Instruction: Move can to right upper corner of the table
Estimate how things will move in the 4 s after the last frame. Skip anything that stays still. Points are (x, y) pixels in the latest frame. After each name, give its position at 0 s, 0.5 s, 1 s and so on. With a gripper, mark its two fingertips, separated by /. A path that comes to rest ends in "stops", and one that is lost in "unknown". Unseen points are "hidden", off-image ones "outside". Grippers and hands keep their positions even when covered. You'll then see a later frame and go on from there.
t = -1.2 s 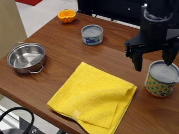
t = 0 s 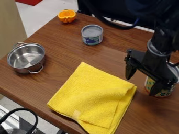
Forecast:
green and orange patterned can: (162, 79) (162, 78) (165, 76) hidden hidden hidden hidden hidden hidden
black robot gripper: (128, 79)/(150, 95) (134, 80)/(155, 96) (142, 80)/(164, 95) (151, 76)/(171, 91) (160, 74)/(175, 88) (168, 73)/(178, 85) (155, 76)/(171, 83) (137, 81)/(160, 81) (126, 84)/(154, 79)

